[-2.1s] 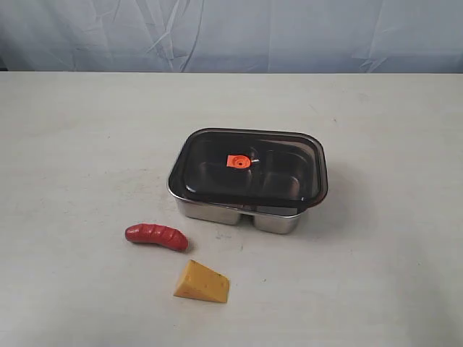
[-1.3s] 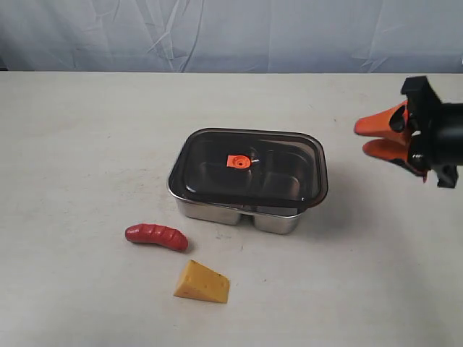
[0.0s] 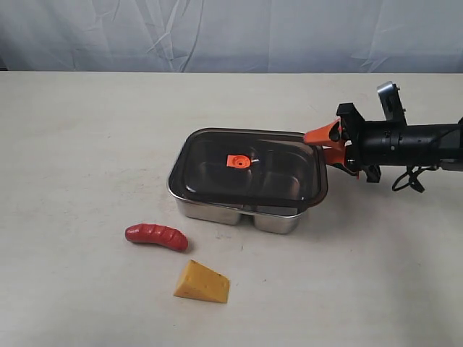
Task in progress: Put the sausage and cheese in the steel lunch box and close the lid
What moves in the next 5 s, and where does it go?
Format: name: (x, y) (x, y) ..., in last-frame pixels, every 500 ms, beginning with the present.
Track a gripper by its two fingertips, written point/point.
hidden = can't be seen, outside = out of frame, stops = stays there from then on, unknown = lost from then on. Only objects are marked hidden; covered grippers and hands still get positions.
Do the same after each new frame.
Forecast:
dark translucent lid with orange valve: (248, 167) (247, 166) (241, 163) (240, 153) (252, 88) (323, 133) (395, 177) (360, 223) (344, 267) stops
robot's right gripper: (304, 139)/(314, 157) (302, 142)/(307, 151) (297, 133)/(300, 140) (298, 114)/(300, 122) (313, 40)/(315, 47) (419, 7)/(431, 4) (344, 146)/(353, 137) (285, 242)/(294, 234) (278, 265)/(298, 248) (208, 212)/(225, 188) (142, 238)/(149, 210)

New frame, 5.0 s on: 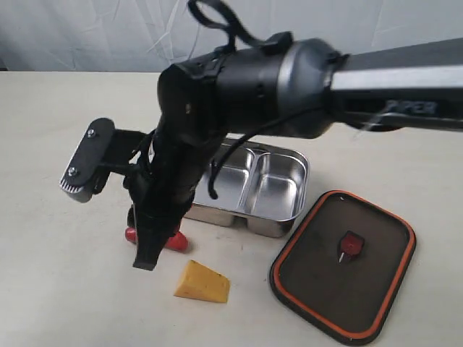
red sausage: (157, 236) (157, 236) (160, 239) (140, 188) (168, 172) (195, 172) (212, 183) (213, 184) hidden hidden hidden
yellow cheese wedge: (202, 283) (202, 283) (202, 283) (202, 283) (202, 283) (202, 283) (202, 283) (202, 283) (201, 270) (200, 238) (199, 205)
robot's right gripper: (142, 238)/(149, 210) (140, 248)/(145, 223) (151, 255)/(155, 232) (131, 201)/(140, 178) (191, 139)/(204, 123) (201, 171)/(214, 156) (208, 182)/(227, 157) (175, 276)/(189, 235) (184, 292)/(192, 248) (191, 306)/(199, 267) (178, 271)/(186, 239)

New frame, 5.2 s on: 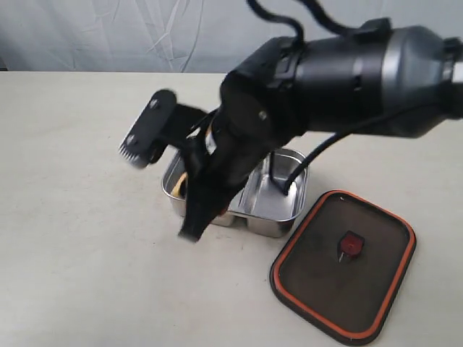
dark translucent lid with orange valve: (344, 266) (344, 266) (344, 266) (344, 266) (344, 266) (344, 266) (345, 270) (360, 277) (385, 252) (392, 205) (351, 180)
yellow cheese wedge: (198, 192) (227, 192) (256, 192) (279, 192) stops
robot's right gripper: (192, 209)/(204, 181) (270, 146)/(289, 130) (269, 169)/(288, 155) (270, 178)/(293, 160) (349, 173)/(386, 165) (372, 255)/(412, 256) (377, 280)/(416, 283) (405, 286)/(408, 287) (440, 248)/(444, 248) (456, 201)/(460, 202) (401, 170)/(404, 170)

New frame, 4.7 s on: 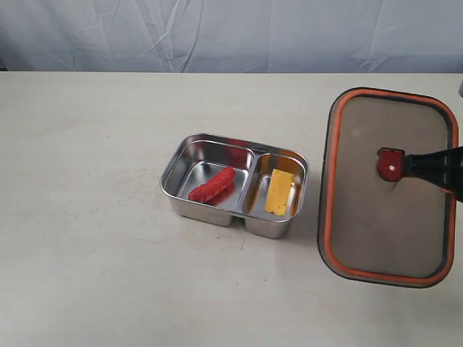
dark translucent lid with orange valve: (389, 187) (326, 175) (319, 169) (311, 166) (306, 163) (302, 160) (292, 152) (264, 108) (245, 87) (206, 144) (220, 158)
robot's left gripper: outside outside (165, 145)/(178, 145) (204, 143)/(219, 144) (239, 152)/(257, 161) (254, 159)/(277, 168) (259, 155)/(266, 157) (243, 126)/(251, 129) (216, 72)/(221, 84) (203, 134)/(205, 144) (222, 159)/(221, 168)
robot's right gripper: (449, 184)/(453, 184) (378, 159)/(382, 159) (369, 152)/(372, 151) (359, 151)/(362, 151) (355, 148)/(357, 148) (351, 147)/(354, 147) (340, 148)/(349, 147) (354, 137)/(388, 132) (368, 131)/(402, 126) (418, 109)/(457, 111) outside

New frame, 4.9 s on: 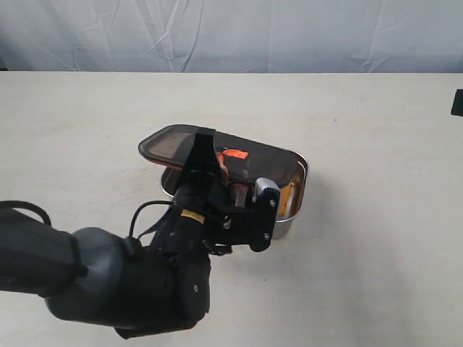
dark translucent lid with orange valve: (219, 157) (222, 162) (227, 169) (229, 173) (227, 176) (228, 180) (230, 183) stops
yellow cheese wedge: (279, 192) (279, 192) (279, 192) (280, 192) (280, 193) (278, 200) (276, 205) stops
robot's left gripper: (221, 154)/(220, 163) (224, 166)/(223, 174) (234, 181)/(231, 196) (228, 166)/(226, 198) (219, 167)/(219, 203) (218, 166)/(216, 202) (210, 162)/(209, 199) (191, 167)/(198, 206) (172, 158)/(186, 198) (93, 118)/(95, 121) (94, 102)/(95, 102)

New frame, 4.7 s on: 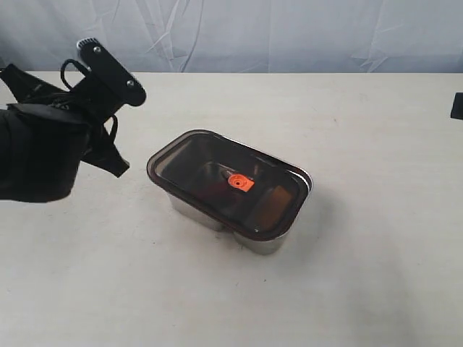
dark translucent lid with orange valve: (229, 185) (229, 185) (229, 185) (229, 185) (229, 185) (230, 185) (235, 183) (238, 184) stops
robot's left gripper: (81, 112)/(81, 112) (90, 93)/(90, 93) (102, 183)/(102, 183) (127, 176)/(128, 176) (131, 151)/(131, 151) (148, 172)/(148, 172) (151, 181)/(152, 181) (154, 184)/(155, 184) (156, 181)/(157, 181) (146, 182)/(146, 182) (153, 128)/(153, 128)
robot's right gripper: outside outside outside outside outside outside outside (461, 115)/outside (394, 126)/(431, 131) (392, 127)/(429, 132) (393, 114)/(397, 114)

